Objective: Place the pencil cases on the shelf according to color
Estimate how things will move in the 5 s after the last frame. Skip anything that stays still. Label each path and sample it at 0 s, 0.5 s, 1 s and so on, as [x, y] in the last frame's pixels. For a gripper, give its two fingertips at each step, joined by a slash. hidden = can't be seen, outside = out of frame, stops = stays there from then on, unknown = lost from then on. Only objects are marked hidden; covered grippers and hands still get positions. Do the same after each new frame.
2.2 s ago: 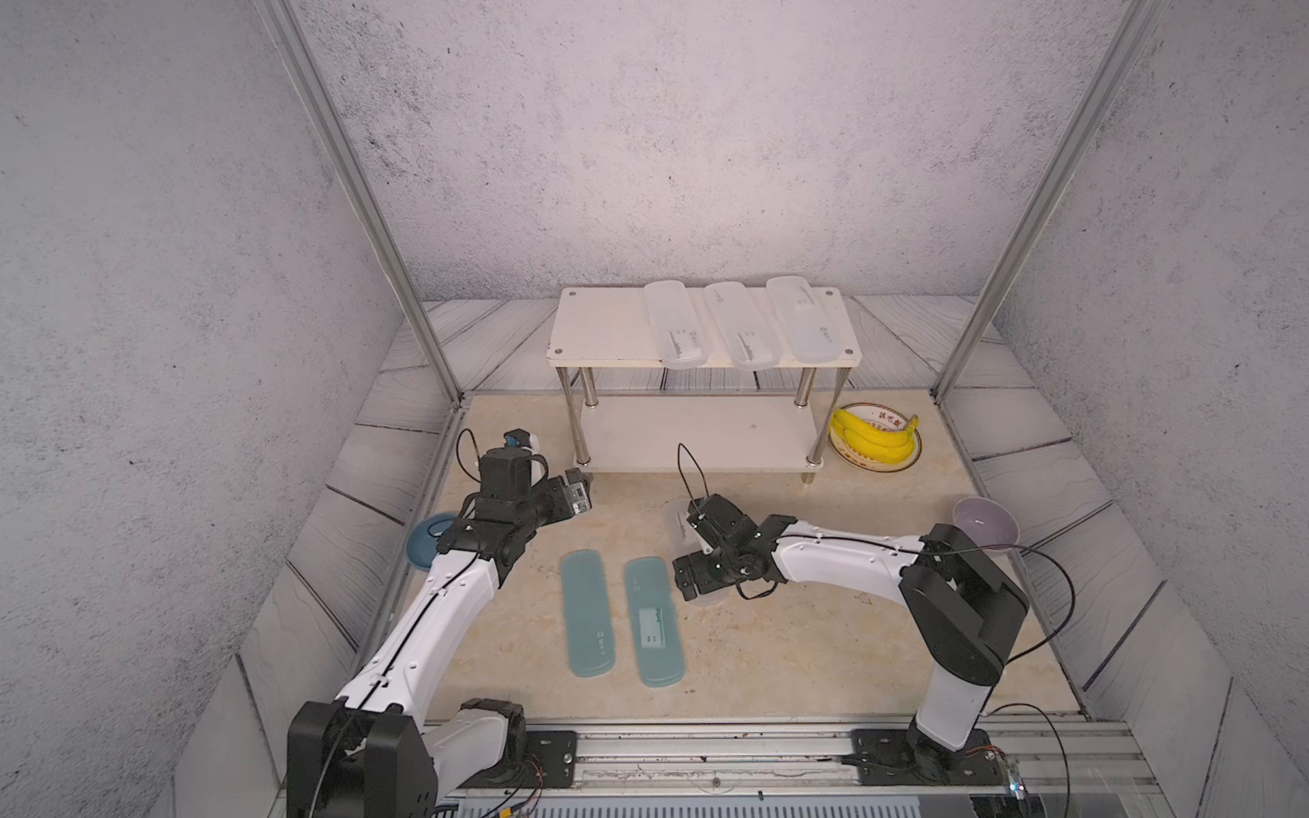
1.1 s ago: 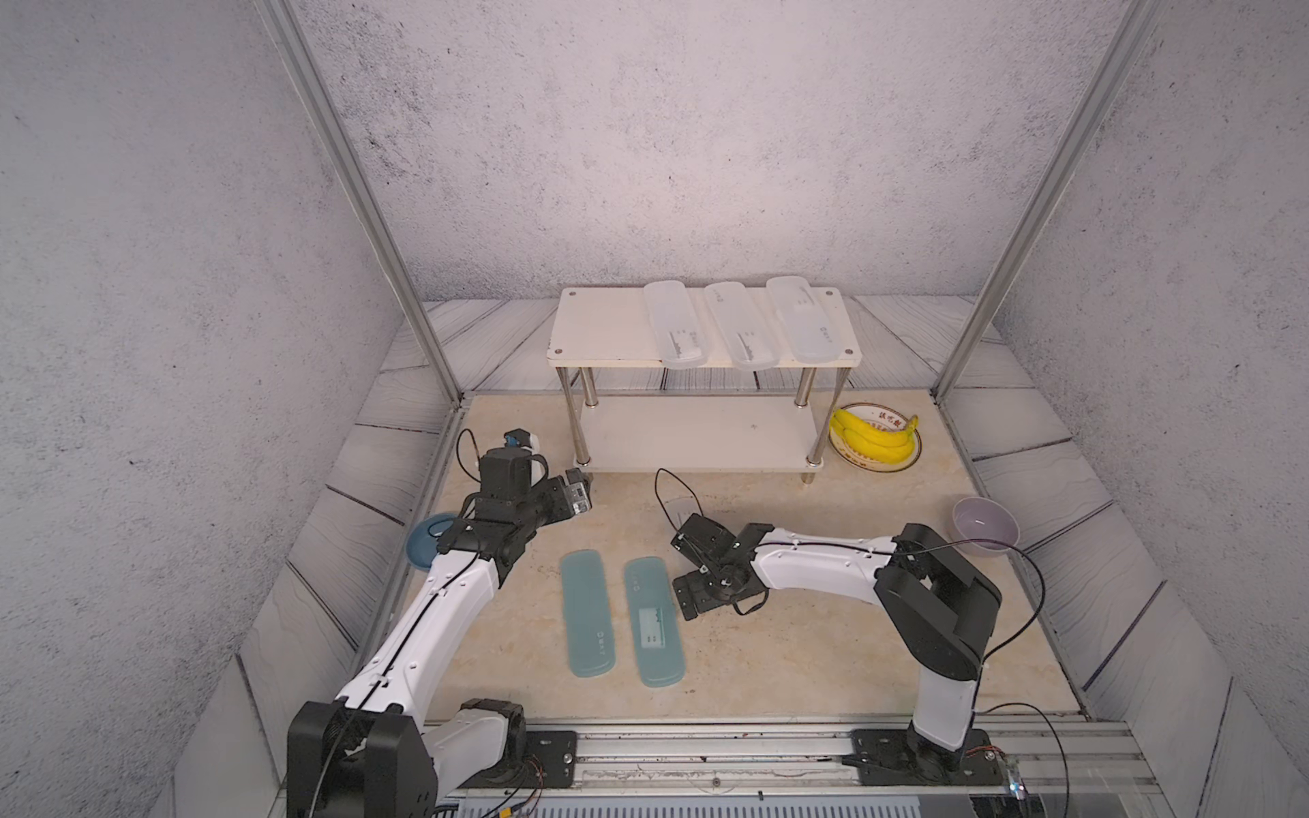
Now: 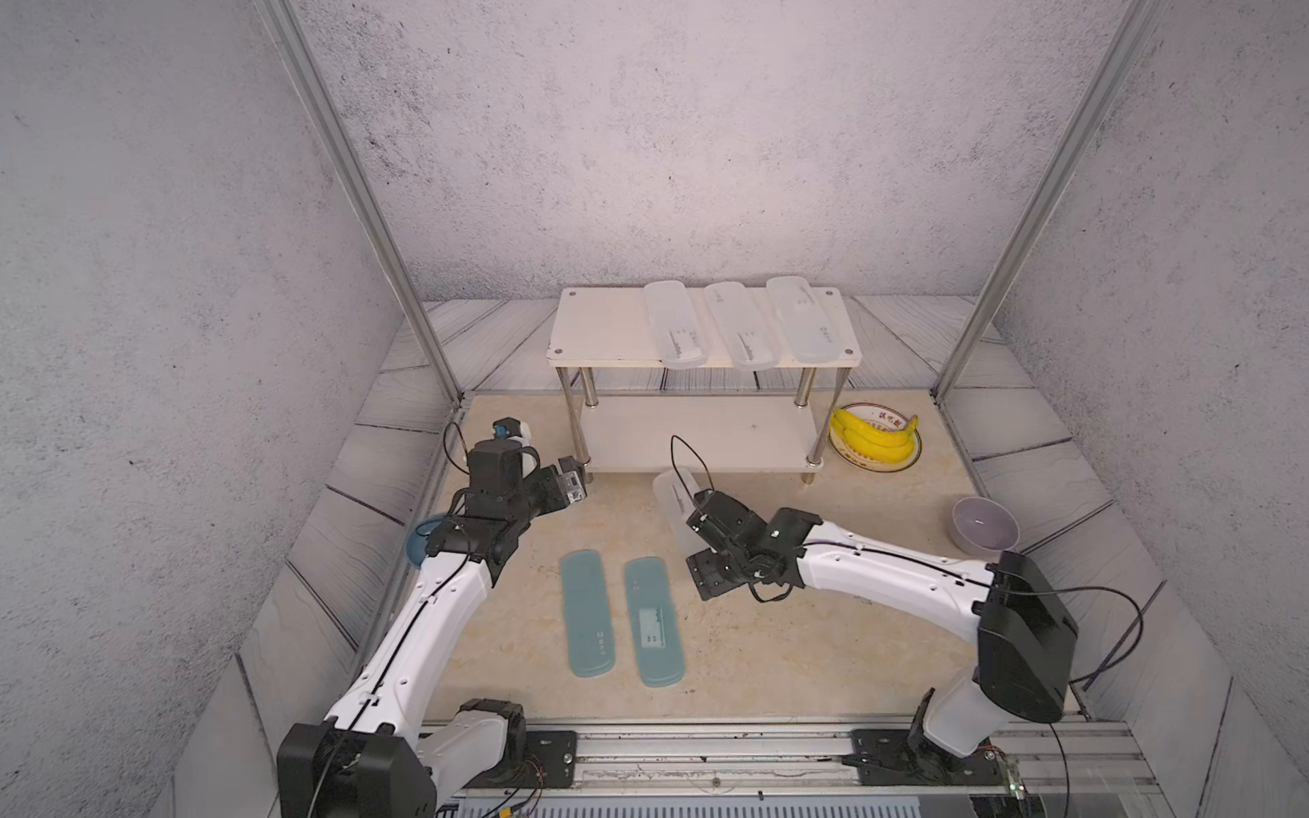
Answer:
translucent white pencil case: [689, 526] [650, 456] [627, 376] [619, 293] [621, 286] [618, 301] [609, 334] stops
left gripper: [573, 460]/[587, 472] [560, 437]/[577, 448] [553, 419]/[569, 429] [550, 412]/[567, 422] [551, 420]/[568, 430] [556, 423]/[572, 434] [552, 424]/[568, 435] [546, 385]/[561, 393] [544, 306]/[556, 313] [575, 282]/[585, 290] [603, 293]/[612, 299]
right gripper: [689, 560]/[704, 595] [658, 517]/[679, 552] [629, 446]/[649, 482] [609, 363]/[619, 400] [607, 350]/[612, 389] [602, 351]/[606, 389] [595, 349]/[600, 389] [637, 352]/[647, 398] [711, 407]/[729, 456] [730, 540]/[757, 579] [737, 568]/[758, 603]

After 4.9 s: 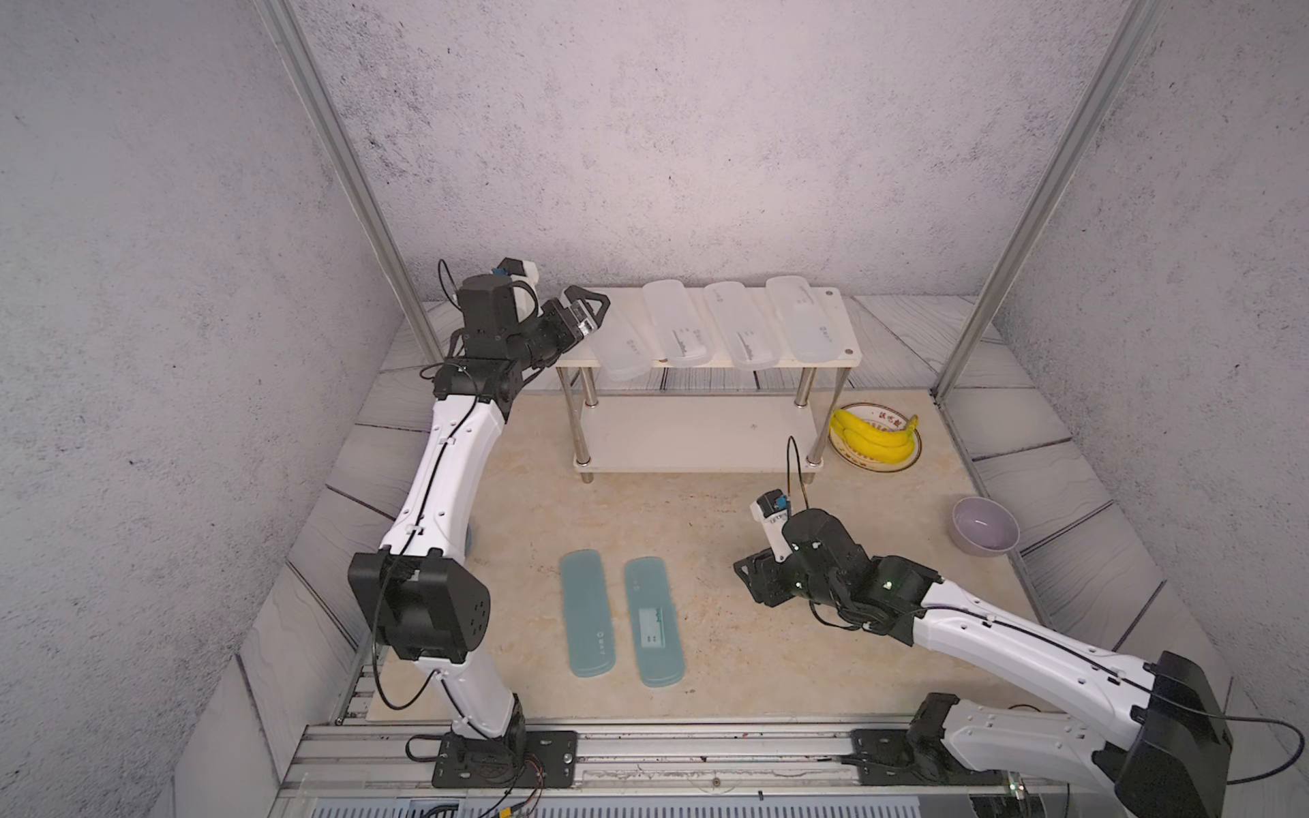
teal pencil case with label: [652, 620] [652, 620] [652, 620] [652, 620] [652, 620] [652, 620] [652, 620] [665, 613] [695, 597] [715, 579] [720, 560]
left gripper: [601, 294]/[612, 301] [608, 288]/[616, 294] [618, 274]/[626, 280] [622, 275]/[630, 281] [590, 307]/[599, 314] [554, 411]/[565, 421] [546, 456]/[560, 470] [528, 452]/[541, 469] [541, 465]/[555, 482] [561, 485]/[575, 504] [562, 482]/[577, 500]
right gripper: [736, 566]/[757, 601] [740, 575]/[761, 609] [738, 579]/[758, 612] [735, 579]/[753, 612] [724, 575]/[741, 609] [704, 585]/[716, 620] [634, 624]/[650, 658] [637, 620]/[654, 656] [681, 611]/[697, 647] [712, 613]/[728, 648] [718, 600]/[733, 636]

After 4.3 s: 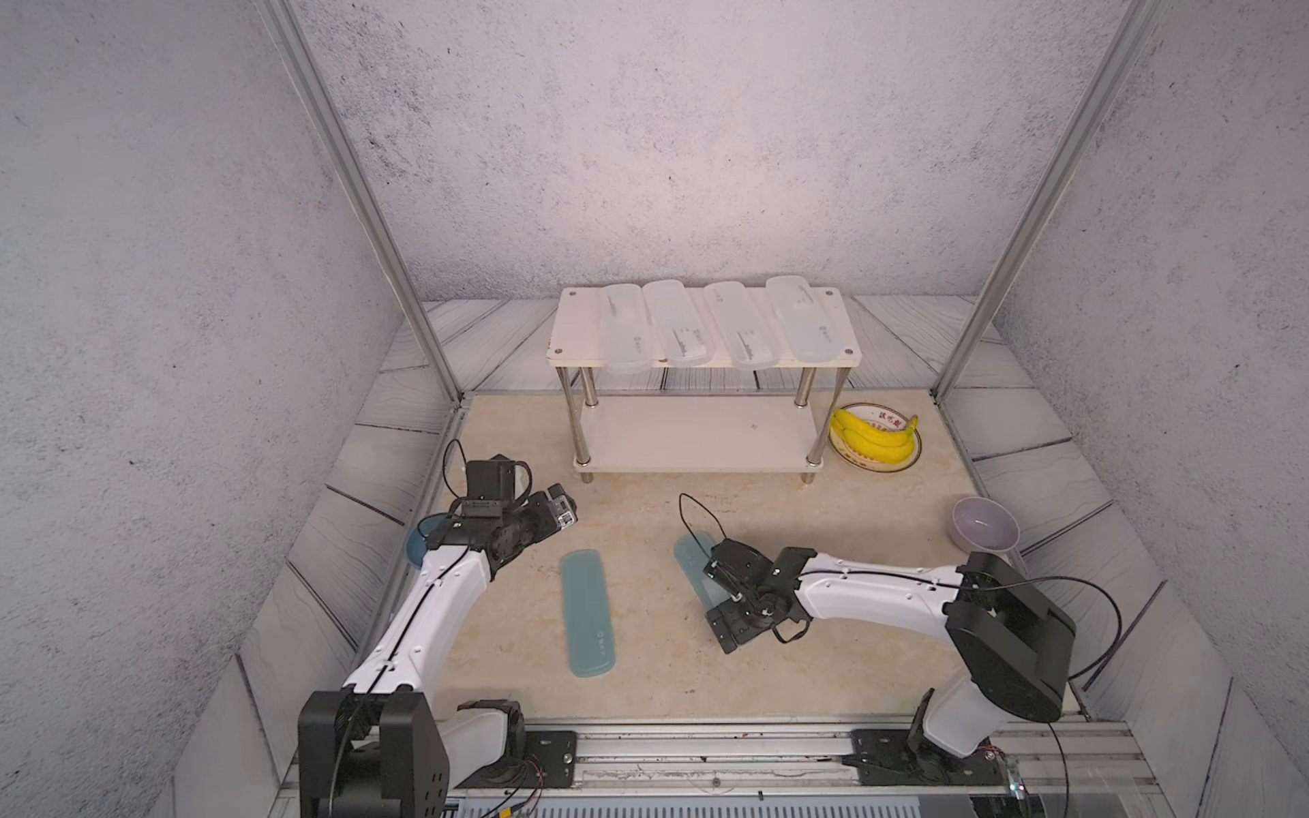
teal pencil case with label: [714, 587] [718, 568] [722, 549] [726, 530] [743, 479] [749, 456] [749, 454] [749, 454] [751, 454] [751, 454] [747, 442]
left gripper: [560, 487]/[575, 505] [562, 483]/[576, 502] [563, 480]/[577, 498] [565, 476]/[579, 495] [566, 462]/[580, 479] [570, 463]/[584, 480] [573, 464]/[587, 481] [573, 464]/[587, 481] [567, 462]/[581, 479] [567, 476]/[581, 493] [567, 502]/[579, 518]
right gripper: [710, 618]/[726, 652] [716, 605]/[731, 641] [722, 593]/[736, 629] [728, 581]/[740, 618] [735, 523]/[738, 558] [733, 489]/[733, 522] [728, 468]/[728, 503] [734, 476]/[734, 511] [744, 491]/[744, 526] [759, 509]/[759, 540] [740, 482]/[740, 513]

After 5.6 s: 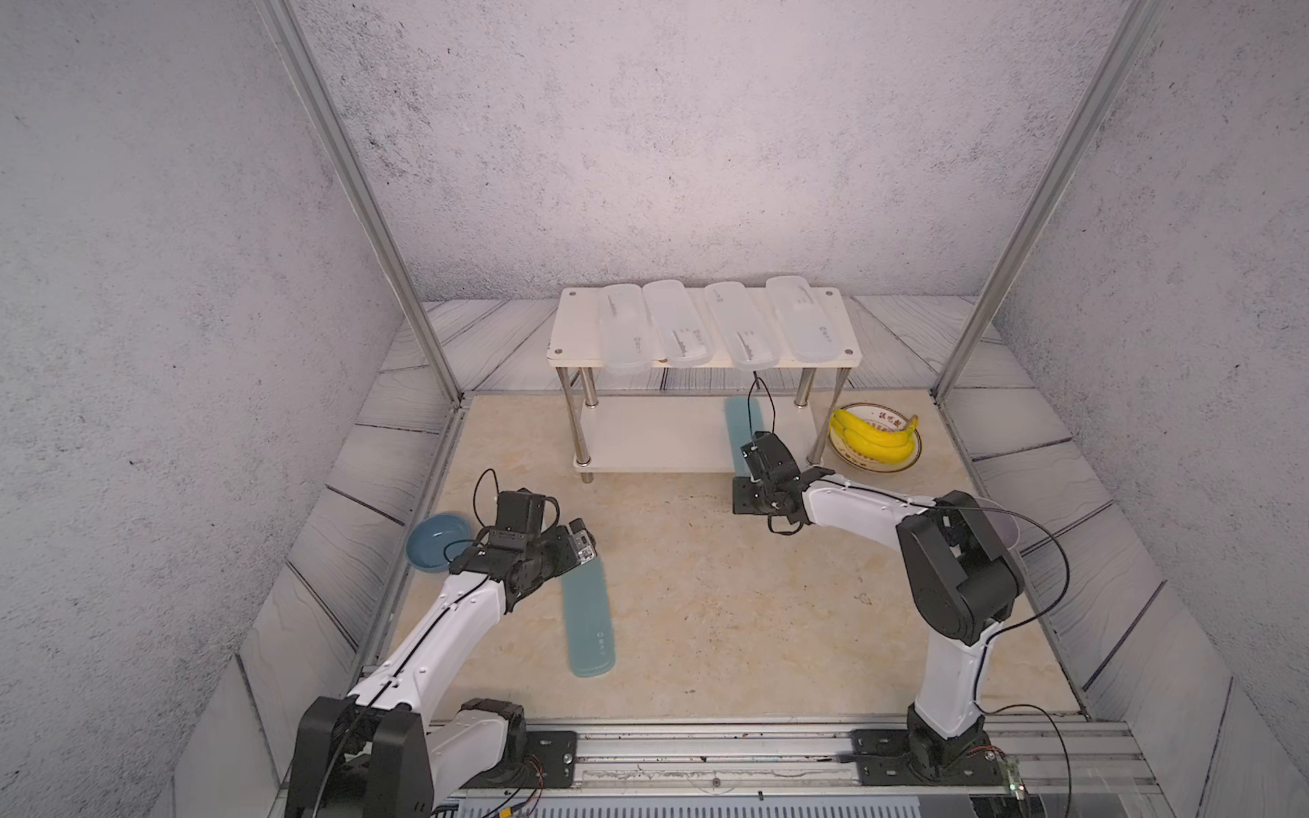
plain teal pencil case: [587, 611] [587, 611] [587, 611] [636, 581] [640, 577] [640, 577] [640, 577] [640, 577] [640, 577] [654, 565] [676, 505]
left gripper: [581, 521]/[593, 538] [587, 534]/[597, 552] [599, 579]/[607, 601] [658, 558]/[665, 583] [638, 513]/[644, 538] [583, 513]/[593, 535] [558, 513]/[571, 534] stops
right gripper: [734, 481]/[734, 513] [728, 495]/[730, 530] [730, 532]/[736, 566] [736, 532]/[742, 569] [720, 542]/[732, 577] [672, 589]/[690, 620] [642, 607]/[665, 640] [635, 611]/[658, 643] [634, 611]/[657, 644] [648, 605]/[668, 637] [665, 545]/[676, 580]

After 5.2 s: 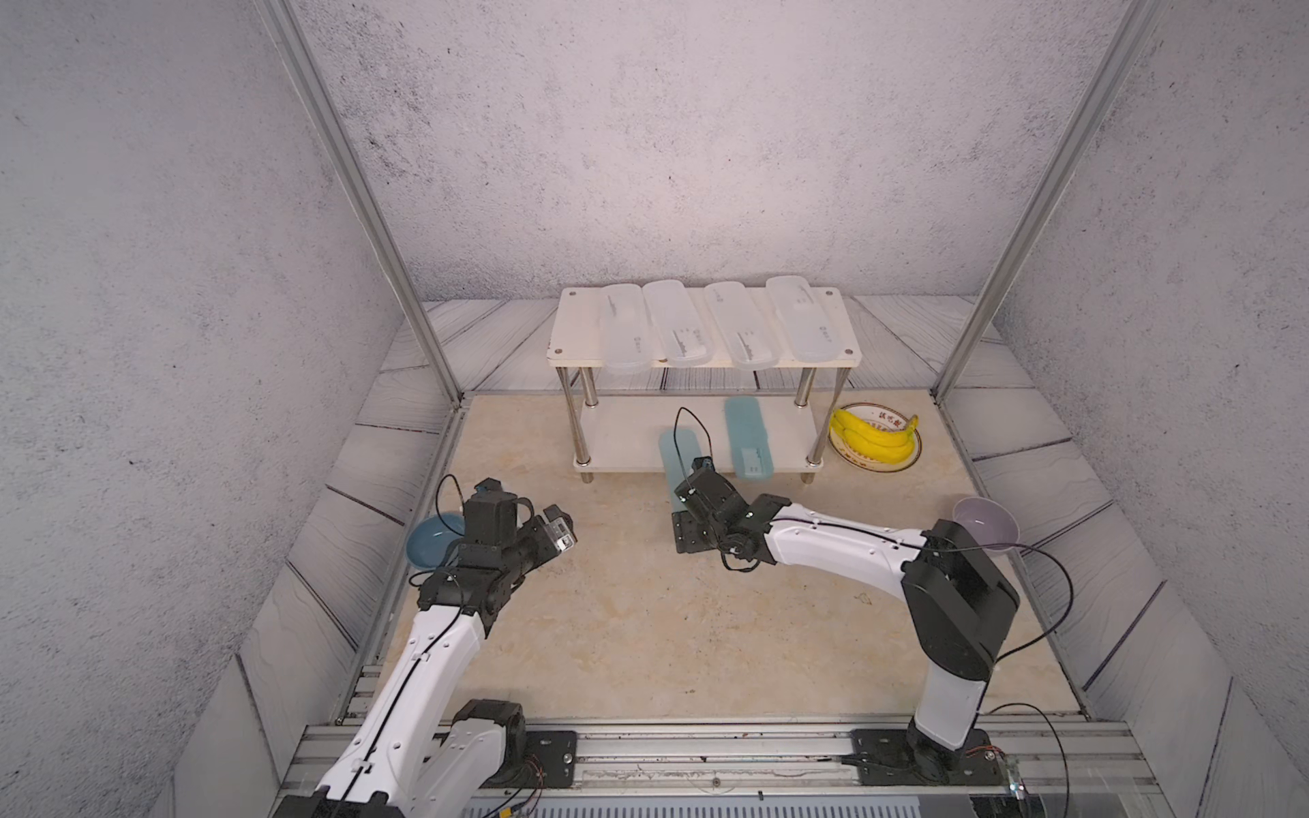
plain teal pencil case: [685, 476] [669, 453] [661, 453] [664, 454] [663, 454] [660, 448] [659, 439] stops
left gripper: [556, 505]/[573, 521] [567, 511]/[583, 527] [574, 513]/[591, 530] [577, 513]/[593, 530] [577, 513]/[593, 530] [577, 513]/[593, 530] [576, 513]/[592, 531] [574, 511]/[590, 529] [553, 503]/[569, 517] [543, 495]/[559, 504] [537, 487]/[554, 491]
right gripper: [673, 515]/[679, 552] [653, 481]/[655, 515] [646, 471]/[648, 505] [664, 487]/[667, 520] [669, 497]/[673, 529] [655, 487]/[659, 518] [644, 478]/[650, 508] [638, 475]/[644, 507] [661, 503]/[671, 538] [732, 514]/[738, 550] [812, 506]/[814, 541]

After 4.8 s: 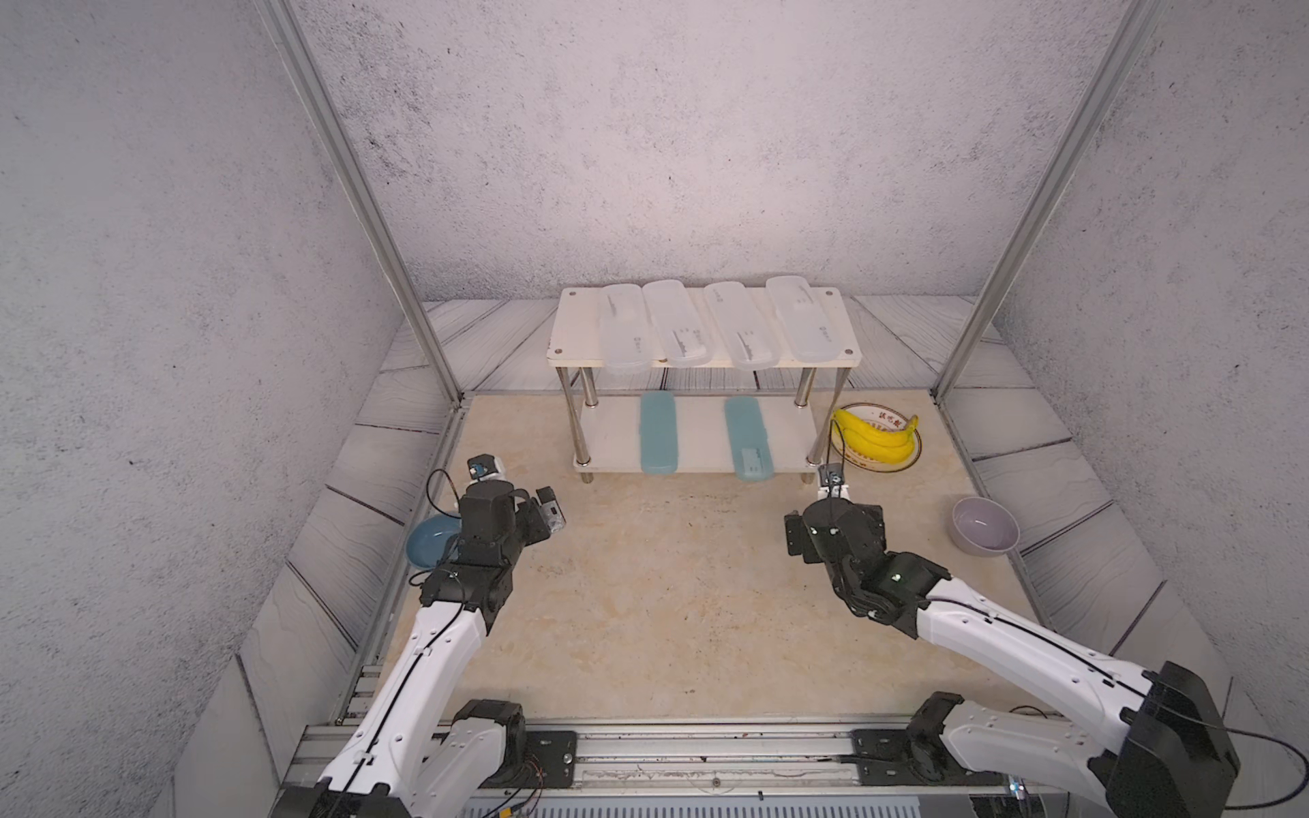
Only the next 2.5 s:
right gripper: [785, 517]/[789, 554] [865, 485]/[863, 515] [857, 499]/[857, 528] stops

